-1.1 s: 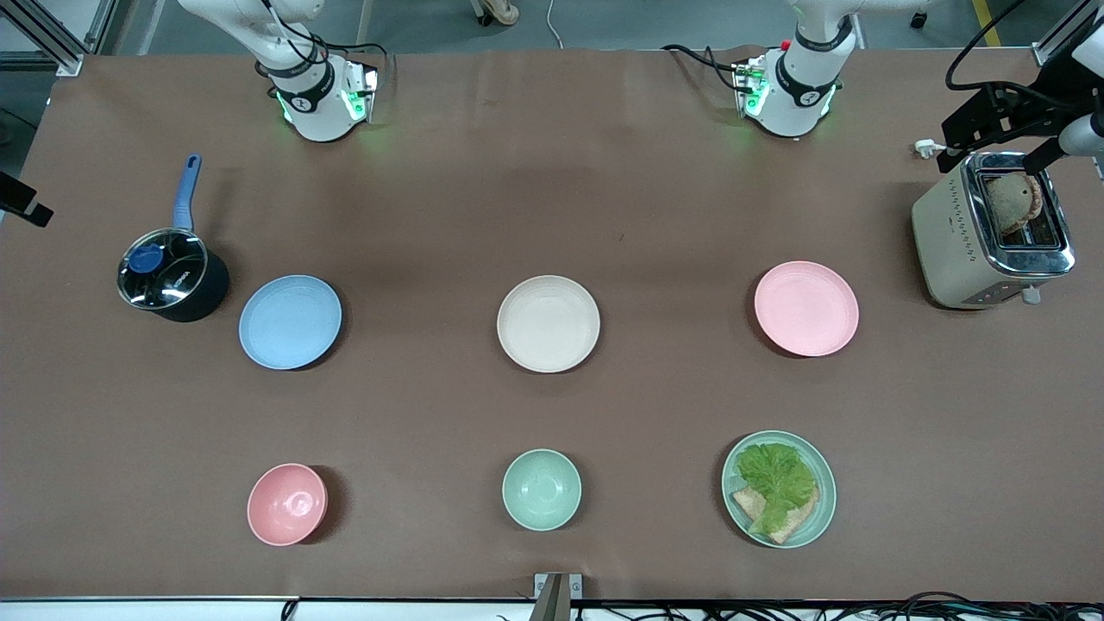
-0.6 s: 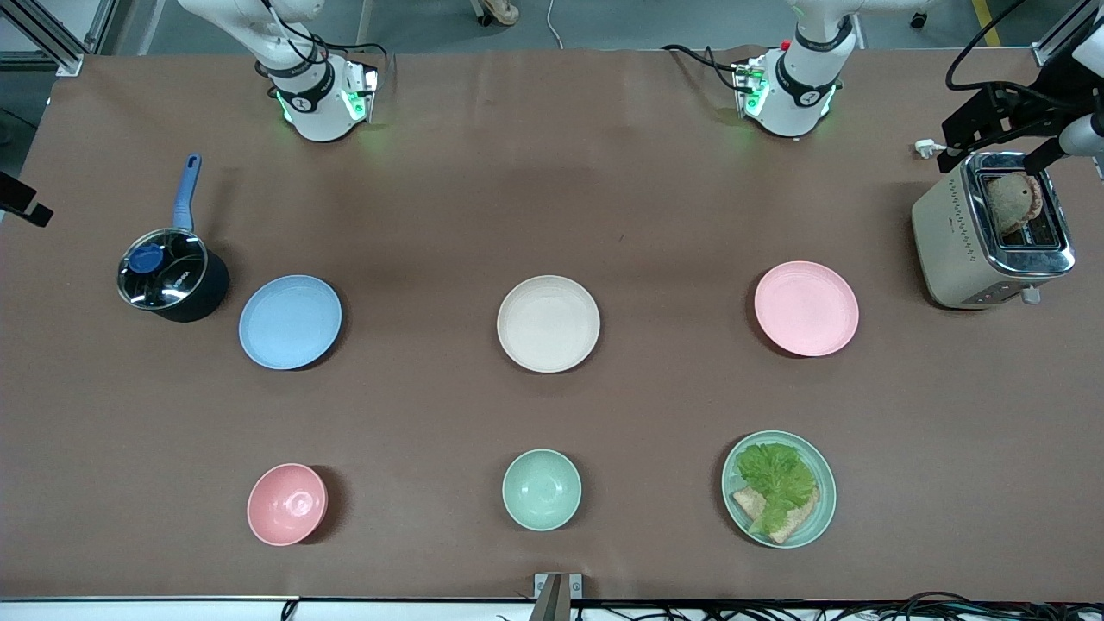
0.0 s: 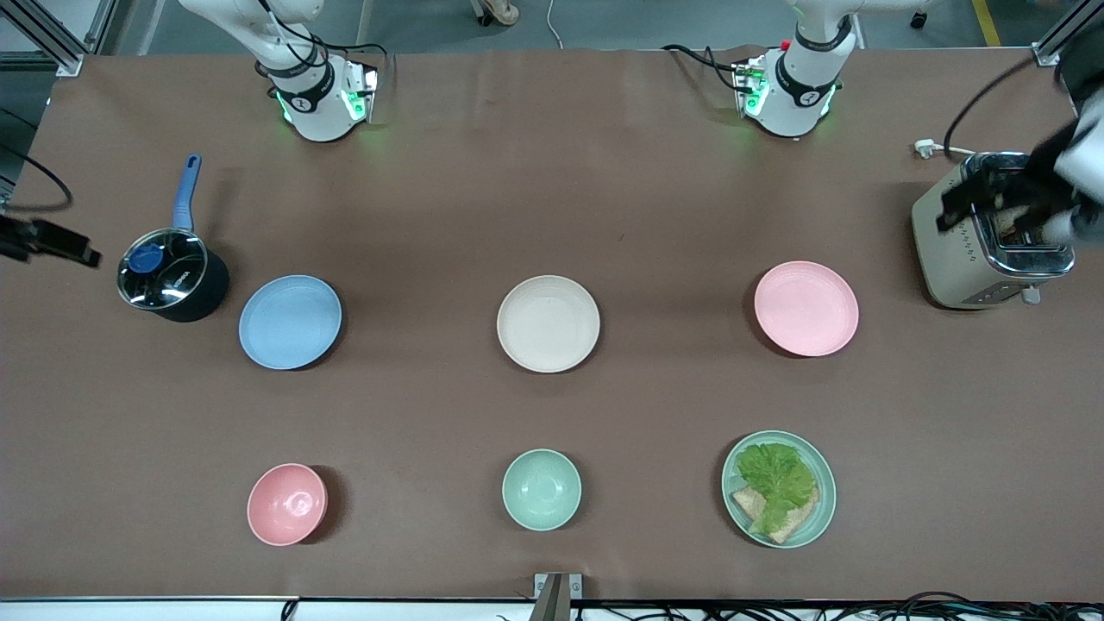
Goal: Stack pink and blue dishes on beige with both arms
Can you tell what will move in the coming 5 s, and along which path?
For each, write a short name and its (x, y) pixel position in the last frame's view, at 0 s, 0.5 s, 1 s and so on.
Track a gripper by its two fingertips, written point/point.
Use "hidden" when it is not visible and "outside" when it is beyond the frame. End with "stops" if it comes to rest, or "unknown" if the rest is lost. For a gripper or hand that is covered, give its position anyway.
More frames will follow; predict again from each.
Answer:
blue plate: (290, 323) (290, 323) (290, 323) (291, 323) (273, 322) (248, 322) (287, 329) (309, 335) (329, 336) (385, 327) (454, 319)
pink plate: (806, 309) (806, 309) (806, 309) (804, 308) (799, 312) (754, 322) (640, 325) (568, 330) (550, 329) stops
robot's left gripper: (942, 226)/(1013, 227) (889, 300)/(943, 307) (844, 316)/(885, 322) (836, 324)/(864, 327) (841, 327)/(845, 328) (819, 318)/(821, 318) (673, 315)/(675, 315) (608, 329)/(610, 329) (590, 322)/(592, 321) (591, 314)/(597, 314) (593, 323)/(630, 323)
robot's right gripper: (31, 254)/(95, 260) (144, 313)/(190, 313) (210, 328)/(247, 323) (240, 326)/(258, 324) (244, 327)/(246, 326) (172, 322)/(174, 322) (230, 325)/(232, 325) (249, 328)/(251, 329) (267, 331)/(269, 331) (329, 323)/(331, 323) (406, 310)/(408, 310)

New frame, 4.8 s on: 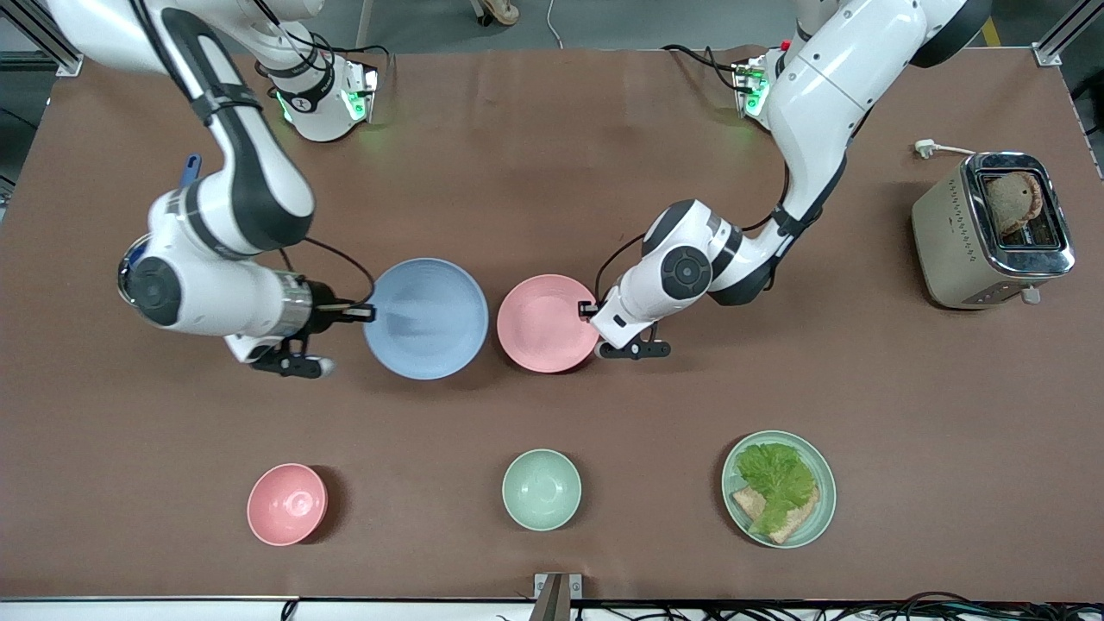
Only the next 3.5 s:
blue plate: (426, 319) (484, 318) (542, 317) stops
robot's left gripper: (586, 320)/(607, 319) (648, 321)/(699, 317) (775, 306)/(836, 303) (915, 247)/(987, 249) (967, 202)/(1046, 203) (985, 191)/(1067, 190) (982, 182)/(1063, 178) (975, 180)/(1055, 176)
robot's right gripper: (373, 313)/(375, 314) (447, 309)/(450, 309) (494, 308)/(496, 308) (500, 309)/(503, 310) (493, 308)/(508, 310) (336, 301)/(386, 310) (100, 263)/(158, 285) outside/(44, 204)

